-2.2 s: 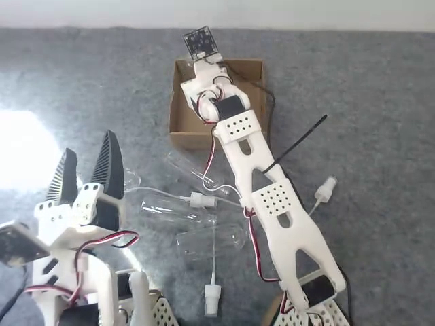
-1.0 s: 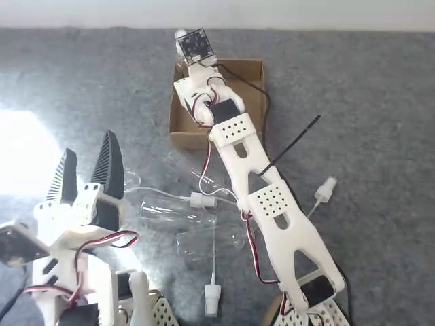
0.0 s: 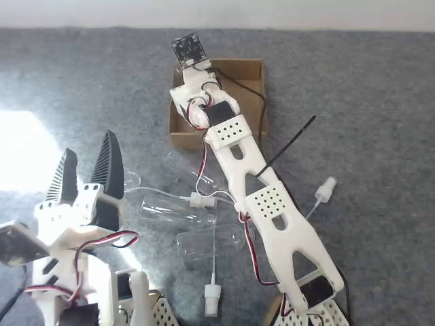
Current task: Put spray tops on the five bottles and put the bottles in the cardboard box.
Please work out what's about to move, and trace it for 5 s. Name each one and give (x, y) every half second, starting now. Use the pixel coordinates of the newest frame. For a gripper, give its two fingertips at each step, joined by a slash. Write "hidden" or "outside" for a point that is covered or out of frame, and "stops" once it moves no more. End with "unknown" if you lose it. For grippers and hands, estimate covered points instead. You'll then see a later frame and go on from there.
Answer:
left gripper: (68, 148)/(109, 130) (68, 148)/(109, 130) (68, 148)/(109, 130) (68, 148)/(109, 130) (68, 148)/(109, 130) (67, 146)/(108, 127) (65, 148)/(105, 129) (61, 160)/(98, 139) (57, 170)/(92, 147) (57, 171)/(91, 148) (56, 173)/(89, 148)
right gripper: (179, 78)/(205, 71) (181, 85)/(209, 76) (182, 91)/(212, 80) (186, 95)/(215, 84) (197, 101)/(226, 90) (211, 97)/(241, 87) (219, 120)/(251, 108) (230, 159)/(263, 146) (233, 195)/(267, 181) (203, 213)/(235, 204) (188, 224)/(218, 219)

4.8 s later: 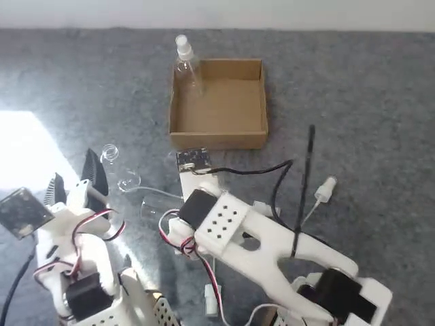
clear plastic bottle: (214, 242) (216, 245) (217, 247) (219, 250) (215, 244) (215, 245) (215, 245) hidden (265, 259) stops
white spray top with tube: (213, 283) (215, 283) (218, 283) (221, 284) (211, 283) (211, 283) (213, 283) (219, 285) (222, 287) stops
left gripper: (56, 173)/(90, 148) (54, 173)/(87, 149) (52, 174)/(85, 149) (50, 175)/(83, 149) stops
right gripper: (185, 225)/(216, 219) (192, 223)/(222, 219) (198, 221)/(227, 220) (205, 219)/(233, 221) (221, 212)/(249, 210) (203, 221)/(232, 216) (186, 230)/(217, 224) (201, 230)/(230, 226) (243, 230)/(269, 225) (244, 242)/(269, 235) (245, 256)/(269, 246)

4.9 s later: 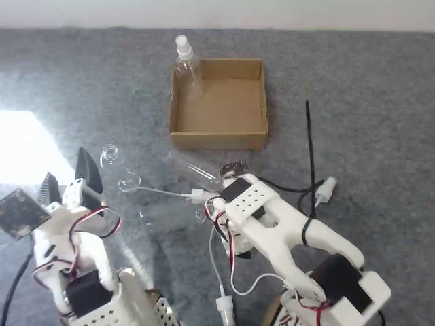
clear plastic bottle: (264, 259) (263, 259) (261, 257) (258, 243) (271, 186) (287, 158) (297, 150) (297, 157) (298, 164) (302, 172) (306, 177)
right gripper: (245, 257)/(270, 247) (244, 256)/(267, 245) (242, 252)/(264, 242) (239, 233)/(262, 223) (256, 186)/(282, 179) (272, 156)/(300, 153) (281, 143)/(310, 144) (281, 149)/(311, 151) (281, 154)/(312, 158) (285, 158)/(316, 162) (286, 164)/(319, 168)

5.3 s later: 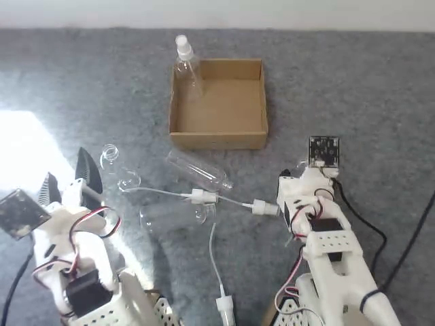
clear plastic bottle: (308, 180) hidden hidden hidden hidden hidden hidden hidden (344, 177) (372, 182) (391, 184)
left gripper: (49, 172)/(81, 147) (49, 172)/(81, 147) (49, 172)/(81, 147) (49, 172)/(81, 147) (49, 172)/(81, 147) (64, 171)/(96, 151) (96, 169)/(130, 159) (129, 166)/(163, 168) (167, 167)/(196, 179) (211, 171)/(226, 194) (243, 179)/(250, 208)
right gripper: (286, 169)/(322, 172) (288, 168)/(324, 171) (291, 170)/(324, 171) (292, 170)/(324, 170) (290, 164)/(322, 166) (293, 158)/(324, 161) (302, 158)/(333, 163) (312, 158)/(342, 165) (330, 158)/(359, 168) (358, 159)/(386, 172) (379, 162)/(406, 178)

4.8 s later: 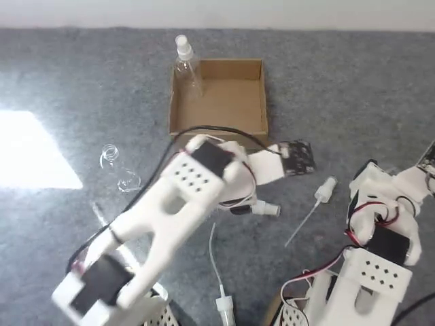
clear plastic bottle: (387, 184) (394, 185) (394, 185) (394, 185) (394, 185) (394, 185) (369, 176) (321, 172) (268, 175) (248, 182) (247, 190)
white spray top with tube: (256, 206) (256, 206) (256, 206) hidden hidden hidden (200, 141) (184, 133) (158, 120) (143, 123) (135, 131)
left gripper: (235, 173)/(243, 202) (252, 185)/(258, 215) (260, 197)/(262, 215) (264, 187)/(266, 201) (266, 176)/(269, 190) (255, 153)/(262, 165) (219, 118)/(233, 127) (180, 99)/(202, 106) (147, 91)/(176, 98) (127, 104)/(159, 108) (117, 119)/(146, 117)
right gripper: (372, 160)/(400, 175) (385, 164)/(411, 181) (385, 164)/(411, 181) (386, 164)/(411, 181) (386, 164)/(411, 181) (386, 163)/(411, 180) (359, 154)/(387, 167) (306, 156)/(337, 157) (248, 170)/(279, 155) (228, 182)/(260, 160) (231, 189)/(259, 169)

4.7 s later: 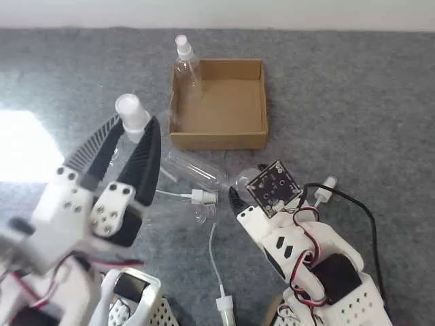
clear plastic bottle: (249, 186) (245, 193) (240, 193) (239, 189) (239, 186) (236, 188) (230, 194) (224, 199) (225, 201) (227, 201) (229, 202)
white spray top with tube: (140, 129) (131, 133) (128, 142) (127, 144) (127, 144) (131, 143) (139, 142) (146, 141) (157, 145) (169, 150) (181, 154)
left gripper: (122, 114)/(155, 117) (113, 121)/(140, 118) (110, 134)/(136, 129) (109, 137)/(135, 132) (109, 137)/(135, 132) (114, 137)/(140, 132) (121, 137)/(149, 132) (128, 137)/(158, 132) (140, 140)/(170, 138) (153, 144)/(182, 146) (165, 149)/(194, 153)
right gripper: (231, 187)/(262, 164) (231, 191)/(258, 172) (227, 190)/(252, 173) (226, 185)/(251, 168) (226, 179)/(251, 163) (222, 183)/(246, 165) (214, 194)/(237, 171) (206, 206)/(228, 177) (206, 207)/(228, 179) (208, 207)/(229, 179) (210, 206)/(231, 179)

